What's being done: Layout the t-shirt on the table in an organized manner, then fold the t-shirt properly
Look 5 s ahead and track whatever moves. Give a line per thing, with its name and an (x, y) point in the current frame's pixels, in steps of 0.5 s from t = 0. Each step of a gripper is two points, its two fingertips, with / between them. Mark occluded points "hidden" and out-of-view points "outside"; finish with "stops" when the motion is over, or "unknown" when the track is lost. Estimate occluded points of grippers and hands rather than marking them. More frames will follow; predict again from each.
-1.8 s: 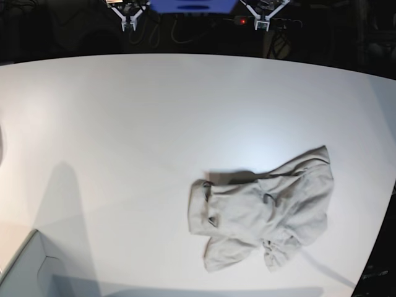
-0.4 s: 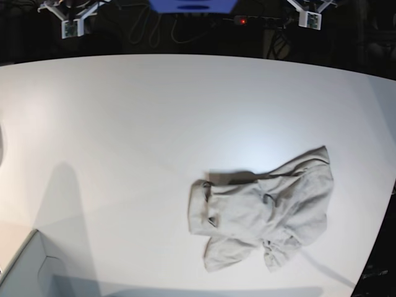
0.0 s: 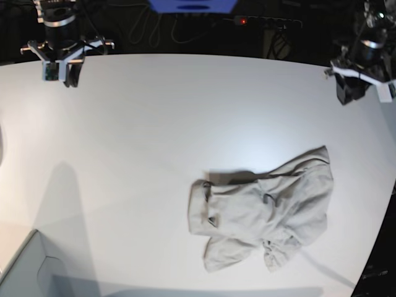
light grey t-shirt: (267, 209) (267, 209) (267, 209) (267, 209) (267, 211) (267, 212) (280, 192) (291, 176) (294, 173) (300, 169) (302, 167)
robot's left gripper: (353, 95)/(343, 99) (333, 138)/(324, 148) (325, 162)/(312, 169) (340, 164)/(329, 172) (331, 164)/(321, 172) (335, 175)/(333, 176) (366, 116)/(365, 117) (373, 111)/(372, 112) (381, 101)/(380, 102) (384, 91)/(374, 96) (394, 100)/(372, 112)
robot's right gripper: (76, 83)/(72, 83) (105, 78)/(85, 80) (92, 76)/(72, 78) (90, 75)/(71, 76) (91, 71)/(72, 72) (90, 73)/(71, 74) (95, 101)/(75, 103) (148, 134)/(126, 142) (216, 166)/(194, 181) (246, 137)/(228, 152) (251, 133)/(233, 145)

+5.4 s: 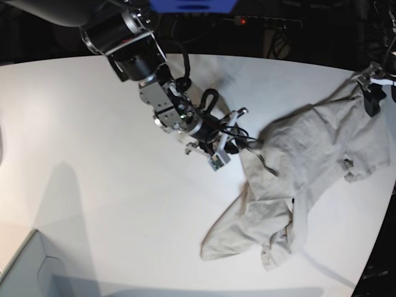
light grey t-shirt: (302, 167) (286, 165) (233, 161) (204, 160) (200, 160) (196, 165) (203, 213) (206, 246) (186, 241) (167, 205) (165, 198)
robot's left gripper: (394, 100)/(372, 112) (392, 100)/(371, 112) (365, 115)/(339, 124) (308, 114)/(279, 116) (285, 104)/(257, 108) (257, 104)/(255, 104) (327, 254)/(324, 254) outside outside (141, 287)/(120, 279) (236, 231)/(217, 229)
robot's right gripper: (244, 143)/(235, 149) (225, 160)/(223, 160) (103, 166)/(101, 167) (71, 156)/(69, 156) (73, 148)/(71, 148) (73, 148)/(71, 148) (76, 195)/(74, 195) (94, 236)/(92, 236) (111, 183)/(109, 183) (92, 144)/(91, 144) (90, 145)/(89, 144)

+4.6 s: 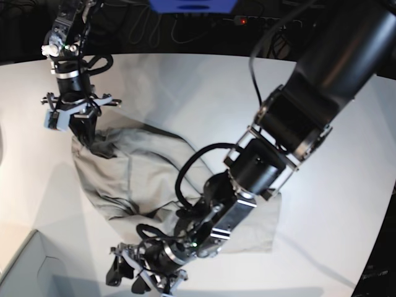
light grey t-shirt: (166, 198) (165, 198) (165, 198) (171, 205) (179, 214) (187, 222) (188, 214) (186, 201) (186, 194) (185, 194) (187, 191)
robot's left gripper: (138, 290)/(116, 282) (266, 211)/(249, 214) (291, 186)/(277, 196) (265, 204)/(265, 204) outside outside outside (273, 264)/(259, 275) (307, 195)/(294, 205) (291, 181)/(278, 192) (279, 190)/(278, 191)
robot's right gripper: (90, 144)/(89, 144) (90, 144)/(89, 144) (87, 144)/(85, 144) (90, 139)/(88, 139) (91, 135)/(89, 135) (64, 139)/(62, 139) (59, 145)/(58, 145) (61, 144)/(60, 144) (74, 147)/(73, 147) (75, 142)/(73, 142) (75, 137)/(73, 137)

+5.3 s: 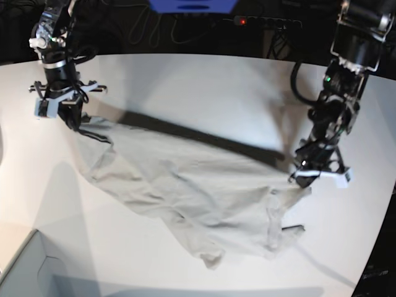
light grey t-shirt: (191, 187) (238, 158) (238, 158) (238, 158) (238, 158) (237, 162) (233, 187) (220, 231) (196, 274) (194, 266) (204, 216)
robot's left gripper: (303, 186)/(303, 187) (365, 119)/(365, 119) (369, 132)/(368, 133) (368, 131)/(368, 132) (368, 128)/(368, 128) (368, 124)/(368, 124) (377, 190)/(377, 190) outside outside outside (349, 194)/(349, 194)
robot's right gripper: (77, 128)/(75, 128) (103, 107)/(102, 107) (141, 101)/(127, 105) (139, 119)/(116, 124) (137, 122)/(120, 125) (114, 124)/(113, 124) (106, 181)/(104, 181) outside outside (47, 287)/(46, 287) (78, 164)/(77, 165)

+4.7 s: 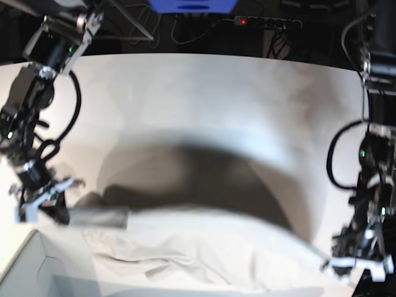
light grey t-shirt: (201, 244) (206, 197) (204, 173) (201, 164) (200, 161) stops
robot's left gripper: (341, 277)/(340, 278) (355, 148)/(355, 148) (350, 119)/(350, 120) (348, 106)/(348, 107) (342, 104)/(342, 105) (342, 104)/(342, 104) (342, 104)/(342, 104) (342, 104)/(342, 104) (343, 108)/(343, 108) stops
robot's right gripper: (66, 227)/(65, 227) (79, 137)/(78, 138) (74, 116)/(73, 116) (78, 94)/(75, 93) (58, 84)/(44, 83) (99, 90)/(85, 91) (107, 92)/(92, 99) (107, 91)/(92, 101) (111, 88)/(97, 98) (118, 76)/(104, 87) (109, 76)/(108, 77)

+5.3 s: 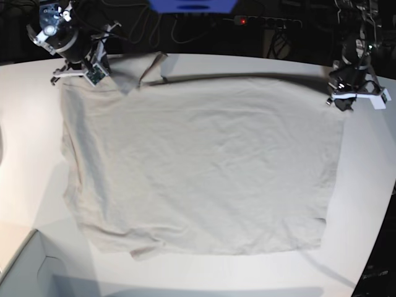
light grey t-shirt: (200, 161) (203, 170) (204, 170) (204, 171) (204, 171) (204, 171) (204, 171) (204, 172) (204, 180) (204, 184) (204, 187)
robot's left gripper: (343, 108)/(343, 108) (356, 107)/(356, 108) (357, 123)/(357, 124) (357, 128)/(357, 128) (357, 128)/(357, 128) (357, 128)/(356, 128) (357, 128)/(356, 128) (357, 128)/(357, 129) (358, 137)/(358, 137) (349, 162)/(349, 162) (348, 164)/(348, 164)
robot's right gripper: (108, 73)/(107, 73) (74, 122)/(73, 122) (77, 154)/(77, 154) (85, 119)/(71, 124) (109, 126)/(91, 136) (119, 121)/(102, 132) (123, 127)/(106, 138) (111, 137)/(110, 137) (81, 167)/(80, 168) (86, 185)/(85, 185) (91, 196)/(90, 196)

